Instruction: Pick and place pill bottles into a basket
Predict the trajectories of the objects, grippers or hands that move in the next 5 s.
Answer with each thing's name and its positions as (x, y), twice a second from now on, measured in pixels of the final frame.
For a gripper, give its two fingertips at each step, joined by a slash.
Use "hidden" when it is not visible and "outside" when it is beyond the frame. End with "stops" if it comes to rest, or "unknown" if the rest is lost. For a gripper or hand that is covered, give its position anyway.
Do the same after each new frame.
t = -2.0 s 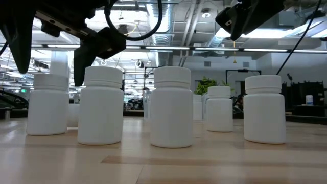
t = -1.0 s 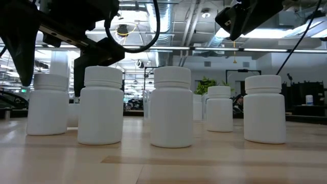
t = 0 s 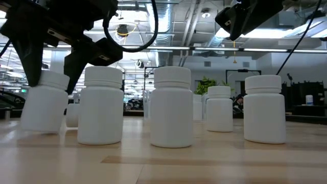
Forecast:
white pill bottle: (45, 102) (75, 73) (120, 57) (150, 61) (163, 73) (160, 85) (157, 94) (155, 97) (154, 100) stops
white pill bottle: (83, 116) (84, 115) (86, 115) (81, 115) (76, 115) (80, 115) stops
robot's left gripper: (64, 92)/(36, 86) (86, 66)/(67, 61) (128, 50)/(119, 49) (150, 57)/(145, 57) (165, 68)/(161, 68) (161, 76)/(157, 76) (159, 85)/(155, 86) (158, 92)/(154, 92) (157, 99)/(153, 99) stops
robot's right gripper: (242, 34)/(232, 39) (241, 33)/(232, 38) (236, 37)/(228, 41) (223, 42)/(217, 46) (221, 45)/(216, 48) stops

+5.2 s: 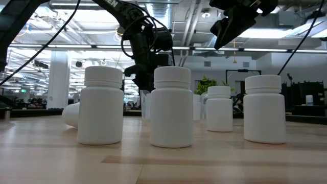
robot's left gripper: (156, 98)/(151, 99) (161, 87)/(156, 88) (151, 59)/(146, 58) outside outside (96, 24)/(86, 9) (90, 42)/(79, 28) (90, 41)/(79, 27) (91, 41)/(81, 27) stops
robot's right gripper: (221, 45)/(216, 48) (221, 45)/(216, 48) (221, 45)/(216, 48) (208, 32)/(206, 38) (214, 16)/(211, 25) (225, 9)/(221, 20) (229, 20)/(226, 34) (217, 52)/(216, 61) (219, 59)/(213, 70) (222, 62)/(215, 72) (224, 88)/(216, 92)

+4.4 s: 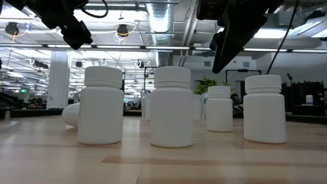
white pill bottle: (219, 109) (219, 109) (219, 109) (220, 104) (221, 97) (191, 59) (177, 63) hidden hidden hidden hidden
robot's left gripper: (91, 41)/(81, 27) (92, 41)/(82, 27) (93, 40)/(83, 26) (93, 40)/(83, 27) (94, 41)/(84, 28) (95, 41)/(86, 29) (99, 40)/(92, 27) stops
robot's right gripper: (222, 62)/(215, 72) (223, 81)/(214, 87) (225, 101)/(216, 103) (217, 98)/(212, 100) (217, 85)/(212, 89) (188, 51)/(187, 55) (175, 56)/(176, 58) (169, 77)/(170, 78) (164, 86)/(165, 86) (163, 96)/(164, 96) (163, 96)/(165, 97)

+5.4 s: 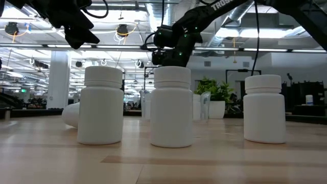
robot's left gripper: (99, 41)/(93, 28) (99, 41)/(93, 28) (99, 41)/(93, 28) (103, 32)/(95, 19) (110, 28)/(99, 14) (110, 31)/(99, 17) stops
robot's right gripper: (163, 95)/(164, 95) (175, 77)/(175, 79) (194, 48)/(193, 55) outside outside outside (254, 20)/(244, 39) (276, 50)/(257, 65) (298, 104)/(271, 107) (275, 101)/(251, 105) (273, 98)/(248, 103)

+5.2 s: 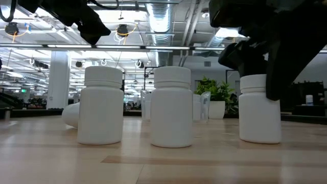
white pill bottle: (260, 109) (227, 87) (196, 62) (184, 55) (176, 65) (168, 72) hidden hidden hidden hidden hidden
robot's right gripper: (266, 97)/(247, 102) (227, 83)/(217, 88) (200, 53)/(195, 57) (186, 46)/(183, 48) (179, 65)/(176, 66) (171, 64)/(169, 65) (168, 76)/(166, 76) (168, 78)/(165, 79) (172, 85)/(168, 85) (170, 89)/(167, 89) (170, 89)/(166, 89)

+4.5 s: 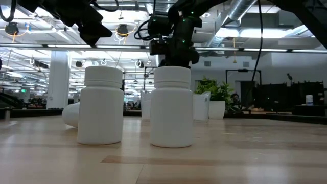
robot's left gripper: (111, 34)/(103, 20) (111, 34)/(102, 20) (111, 34)/(102, 20) (111, 34)/(102, 20) (111, 34)/(102, 20) (111, 33)/(100, 21) (127, 20)/(116, 11) (162, 29)/(152, 21) (178, 50)/(168, 41) (178, 51)/(169, 40) (179, 64)/(171, 53)
robot's right gripper: (170, 89)/(167, 89) (170, 89)/(166, 89) (170, 89)/(166, 89) (170, 89)/(166, 89) (171, 88)/(168, 88) (204, 62)/(198, 68) (224, 40)/(215, 49) (256, 32)/(252, 38) (241, 32)/(236, 36) (239, 40)/(235, 43) (242, 42)/(237, 45)

